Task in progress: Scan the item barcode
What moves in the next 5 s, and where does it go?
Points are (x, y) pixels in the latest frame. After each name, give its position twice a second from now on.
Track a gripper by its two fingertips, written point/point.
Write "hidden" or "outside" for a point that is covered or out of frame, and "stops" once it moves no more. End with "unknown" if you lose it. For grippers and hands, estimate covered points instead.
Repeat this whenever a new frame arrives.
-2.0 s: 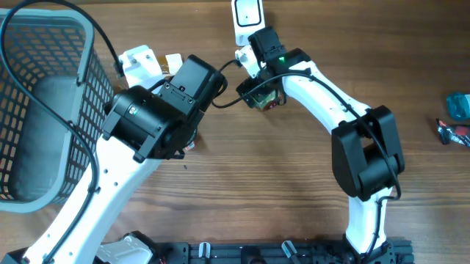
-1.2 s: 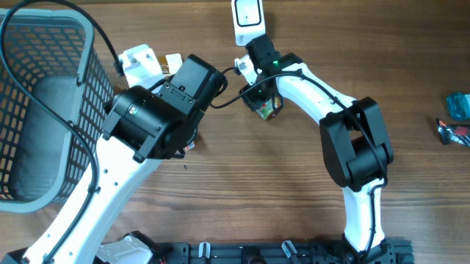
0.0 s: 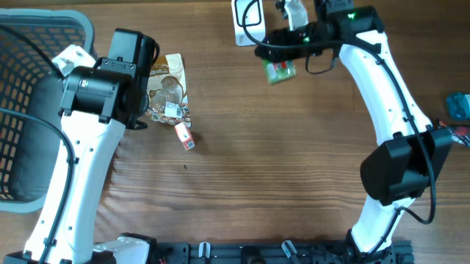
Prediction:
green-lidded jar: (279, 67) (271, 45) (263, 23) (257, 6) (255, 6) (255, 4) (256, 3) hidden (440, 105) stops
robot's left gripper: (73, 114)/(109, 83) (90, 118)/(124, 87) (90, 118)/(125, 87) (90, 118)/(125, 87) (90, 118)/(125, 87) (90, 118)/(125, 87) (90, 118)/(125, 87) (90, 118)/(125, 87) (90, 118)/(125, 87) (90, 118)/(125, 87) (89, 93)/(122, 61)
robot's right gripper: (259, 51)/(277, 47) outside (235, 6)/outside (232, 10)/outside (230, 12)/outside (233, 11)/outside (239, 1)/outside (369, 15)/(396, 11) (439, 92)/outside (326, 47)/(364, 45) (237, 106)/(265, 85)

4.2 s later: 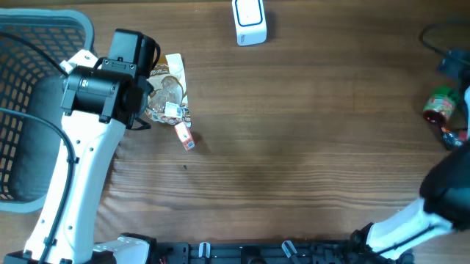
small pink box: (184, 136) (184, 136) (184, 136) (184, 136) hidden hidden (231, 108) (229, 98) (228, 57) (230, 12) (241, 2)
robot's left gripper: (90, 118)/(125, 87) (77, 117)/(114, 88) (34, 117)/(64, 73) (36, 117)/(73, 78) (36, 118)/(74, 80) (36, 118)/(74, 80) (39, 121)/(77, 83) (42, 123)/(80, 86) stops
robot's right gripper: (453, 60)/outside (265, 83)/(298, 68) (226, 112)/(252, 91) (179, 134)/(202, 110) (176, 137)/(191, 120) (182, 136)/(185, 133) (236, 99)/(240, 102) (235, 103)/(237, 107) (253, 15)/(258, 13) (225, 9)/(228, 4) outside

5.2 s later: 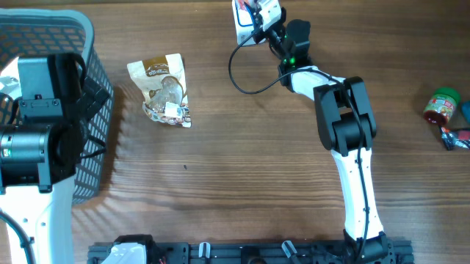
small pink box: (243, 1) (243, 5) (242, 8) (246, 5) (254, 5) (337, 58) (419, 111) (431, 138) (418, 146) stops
white and brown snack pouch: (162, 90) (162, 90) (162, 90) (162, 90) (162, 90) (162, 90) (162, 90) (162, 90) (162, 90) (162, 90) (190, 80)
robot's right gripper: (246, 3)/(249, 0) (245, 6)/(248, 2) (245, 11)/(248, 8) (254, 5)/(257, 1) (258, 2)/outside outside (458, 96)/(463, 99) (329, 39)/(361, 51) (162, 88)/(187, 74) (155, 93)/(178, 81) (176, 86)/(176, 85)

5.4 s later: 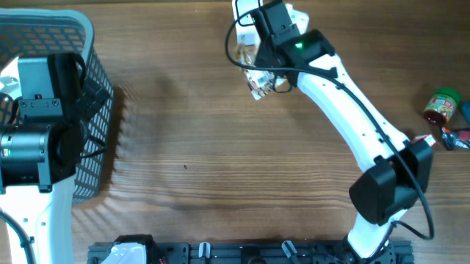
white and brown snack pouch: (267, 59) (279, 56) (222, 31) (264, 75) (267, 75) (265, 71) (264, 66) (268, 71) (287, 102) (278, 103) (276, 104)
robot's right gripper: (279, 58)/(279, 58) (294, 58)/(294, 58) (228, 17)/(228, 16) (277, 77)/(277, 77) (271, 59)/(300, 69) (260, 62)/(289, 67) (261, 60)/(275, 62) (267, 60)/(268, 60) (287, 105)/(291, 107) (268, 76)/(296, 64) (275, 91)/(292, 80)

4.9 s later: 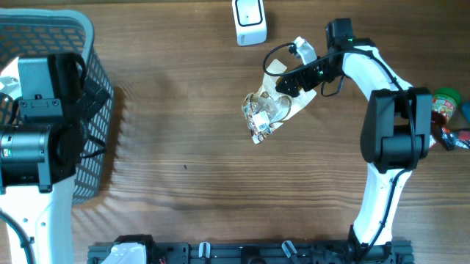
white and brown snack pouch: (278, 103) (271, 106) (265, 111) (261, 96) (265, 43) (271, 13) (274, 2) (255, 10) (243, 15) stops
robot's right gripper: (277, 89)/(295, 77) (276, 100)/(285, 93) (263, 106)/(267, 103) (264, 91)/(267, 91) (271, 63)/(271, 63) outside outside (254, 12)/(254, 11) (232, 17)/(232, 16) (233, 32)/(234, 32) (232, 27)/(232, 27)

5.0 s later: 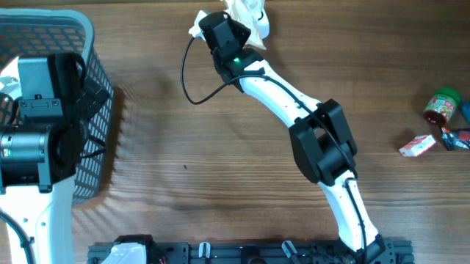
white and brown snack pouch: (245, 15) (354, 25) (459, 133) (449, 159) stops
robot's left gripper: (43, 123)/(81, 87) (43, 123)/(82, 87) (43, 123)/(81, 86) (43, 123)/(81, 86) (39, 135)/(79, 99) (22, 80)/(54, 36) (16, 85)/(58, 54) outside/(47, 171) outside/(27, 256) (33, 155)/(81, 166) (96, 131)/(134, 129)
robot's right gripper: (232, 27)/(232, 27) outside outside outside outside outside (465, 150)/outside outside outside (412, 182)/outside (360, 129)/(398, 129)

